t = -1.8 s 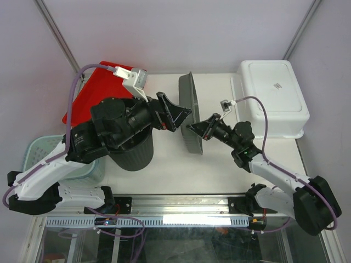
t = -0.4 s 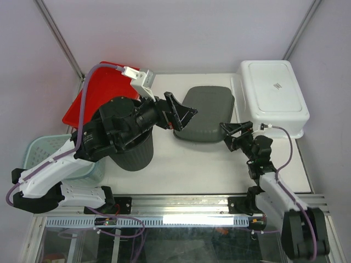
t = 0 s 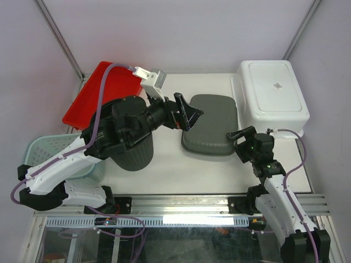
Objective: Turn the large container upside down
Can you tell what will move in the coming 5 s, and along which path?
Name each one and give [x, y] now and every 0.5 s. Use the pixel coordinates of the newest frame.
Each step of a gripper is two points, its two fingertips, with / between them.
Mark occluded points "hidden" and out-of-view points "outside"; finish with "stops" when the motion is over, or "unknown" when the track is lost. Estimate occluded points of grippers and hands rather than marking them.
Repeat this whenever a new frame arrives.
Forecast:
grey rectangular tub: [210, 125] [208, 130] [208, 130] [208, 129] [200, 103] [201, 101] [201, 101] [202, 101] [203, 101] [206, 100] [207, 99]
robot's left gripper: [182, 106]/[203, 111] [182, 107]/[203, 112] [185, 108]/[206, 114] [187, 109]/[208, 116] [175, 113]/[197, 118] [156, 112]/[181, 114] [141, 118]/[165, 119] [143, 124]/[166, 126] [145, 126]/[168, 128] [147, 126]/[170, 128] [156, 126]/[163, 126]
robot's right gripper: [228, 134]/[235, 148] [233, 138]/[246, 151] [207, 146]/[221, 151] [203, 152]/[219, 158] [200, 108]/[215, 115] [205, 126]/[219, 132] [192, 129]/[203, 132] [166, 119]/[179, 120] [170, 106]/[183, 108] [178, 114]/[193, 116] [214, 118]/[230, 123]

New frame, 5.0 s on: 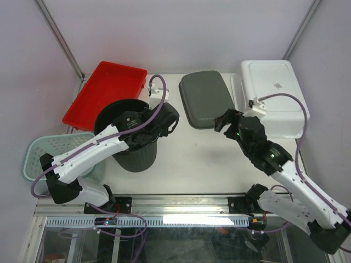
black ribbed bucket: [129, 136] [152, 130] [187, 141] [196, 146] [197, 149] [195, 147] [191, 145] [193, 151] [190, 176] [183, 182] [184, 180]
robot's left gripper: [157, 126]/[163, 126] [180, 124]/[181, 124] [212, 127]/[213, 127] [181, 124]/[183, 124] [168, 130]/[181, 130] [167, 127]/[172, 128] [166, 126]/[168, 126] [161, 120]/[165, 120] [175, 145]/[179, 146] [170, 135]/[183, 135] [142, 119]/[160, 117]
robot's right gripper: [216, 118]/[233, 124] [252, 118]/[267, 126] [265, 115]/[276, 124] [221, 121]/[237, 127] [225, 131]/[240, 139] [230, 151]/[240, 157] [226, 154]/[227, 154] [223, 143]/[223, 143] [202, 133]/[202, 133] [205, 134]/[217, 132] [197, 155]/[207, 151]

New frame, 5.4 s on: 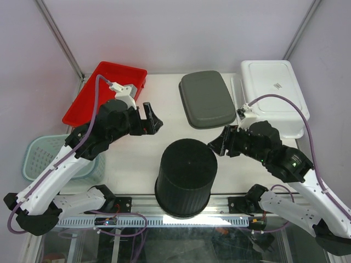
black ribbed bucket: [186, 178] [186, 176] [182, 177] [186, 177] [196, 180] [204, 182] [204, 182] [205, 181] [209, 172] [217, 163] [235, 159]
robot's left gripper: [144, 123]/[162, 123] [146, 134]/[162, 136] [135, 144]/[150, 144] [152, 174]/[160, 172] [171, 165]/[177, 162] [169, 165]/[174, 163] [166, 174]/[170, 178] [177, 196]/[177, 202] [188, 188]/[189, 191] [194, 172]/[199, 173] [214, 165]/[220, 165]
robot's right gripper: [209, 144]/[219, 143] [208, 146]/[217, 144] [201, 154]/[209, 150] [205, 143]/[214, 142] [219, 137]/[230, 138] [213, 144]/[221, 143] [219, 147]/[230, 144] [220, 145]/[227, 143] [227, 143]/[231, 142] [241, 140]/[244, 140] [268, 143]/[274, 145]

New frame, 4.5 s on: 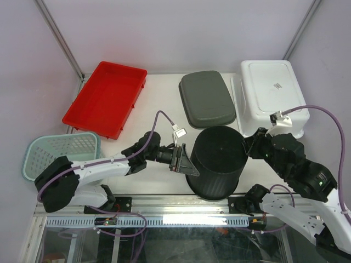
black ribbed bucket: [217, 163] [236, 159] [244, 157] [246, 157] [264, 155] [269, 154] [271, 154] [279, 153] [284, 152] stops
robot's left gripper: [194, 172]/[199, 172] [215, 164]/[220, 165] [215, 156]/[222, 159] [215, 155]/[223, 158] [242, 158]/[250, 161] [196, 141]/[207, 144] [152, 125]/[170, 123] [146, 118]/[165, 115] [138, 113]/[157, 111] [135, 102]/[154, 100] [123, 100]/[140, 98]
robot's right gripper: [242, 140]/[245, 140] [268, 143]/[275, 145] [262, 141]/[281, 146] [272, 138]/[290, 143] [258, 127]/[275, 131] [241, 128]/[258, 130] [226, 141]/[246, 143] [233, 138]/[252, 142] [243, 142]/[264, 151] [220, 140]/[238, 144] [210, 140]/[227, 142]

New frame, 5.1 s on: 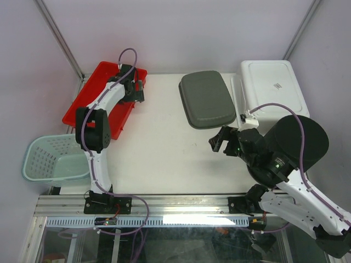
red plastic tray: [106, 99] [118, 104] [137, 108] [146, 102] [162, 94] [149, 96] [138, 96] [131, 96] [129, 100] [140, 116] [140, 116]
robot's left gripper: [124, 104]/[140, 102] [145, 109]/[155, 108] [163, 112]/[166, 112] [167, 94]/[169, 93] [163, 86]/[165, 85] [143, 81]/[144, 80] [127, 82]/[129, 79] [113, 86]/[121, 79] [100, 89]/[111, 81] [100, 100]/[113, 91] [118, 102]/[136, 96]
robot's right gripper: [210, 140]/[228, 142] [211, 140]/[228, 142] [213, 140]/[229, 142] [213, 141]/[230, 143] [214, 141]/[230, 144] [213, 141]/[230, 144] [213, 141]/[229, 144] [211, 141]/[228, 144] [211, 141]/[228, 145] [211, 141]/[227, 144] [182, 149]/[198, 148]

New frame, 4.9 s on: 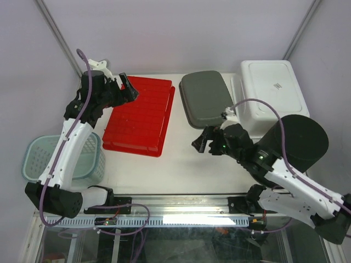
red plastic tray: [140, 116] [139, 116] [133, 110] [126, 106] [126, 106] [126, 106] [125, 106] [124, 105] [121, 104] [116, 103] [114, 102]
robot's left gripper: [120, 98]/[137, 93] [118, 109]/[136, 105] [117, 113]/[135, 109] [110, 114]/[130, 109] [126, 133]/[145, 129] [131, 136]/[149, 132] [133, 138]/[144, 131] [128, 134]/[134, 129] [127, 131]/[127, 131] [112, 128]/[112, 128] [110, 120]/[128, 114]
robot's right gripper: [193, 143]/[208, 144] [161, 158]/[177, 155] [125, 147]/[140, 144] [134, 149]/[147, 146] [158, 165]/[174, 158] [175, 154]/[192, 149] [175, 156]/[193, 151] [176, 157]/[194, 152] [178, 159]/[195, 154] stops

